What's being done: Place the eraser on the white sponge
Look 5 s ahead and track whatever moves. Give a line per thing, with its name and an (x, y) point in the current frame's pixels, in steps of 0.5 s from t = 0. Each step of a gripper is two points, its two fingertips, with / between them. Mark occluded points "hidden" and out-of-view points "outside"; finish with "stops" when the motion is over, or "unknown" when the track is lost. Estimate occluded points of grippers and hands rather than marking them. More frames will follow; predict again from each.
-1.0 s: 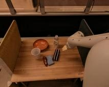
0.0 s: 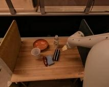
robot gripper with cream fingers: (62, 50)/(63, 51) (62, 50)/(63, 51) (62, 50)/(63, 51) (62, 50)/(62, 51) (58, 51)/(59, 52) (55, 54)/(57, 55) (55, 54)/(57, 55) (54, 55)/(58, 55) (53, 55)/(59, 55) (54, 54)/(59, 54) (54, 54)/(59, 53)

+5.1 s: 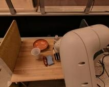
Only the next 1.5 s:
black eraser with white stripes: (56, 54) (51, 57) (50, 58) (50, 59)
robot gripper with cream fingers: (54, 54)/(59, 53) (49, 57)/(54, 56) (47, 59)/(52, 57) (47, 59)/(52, 57)

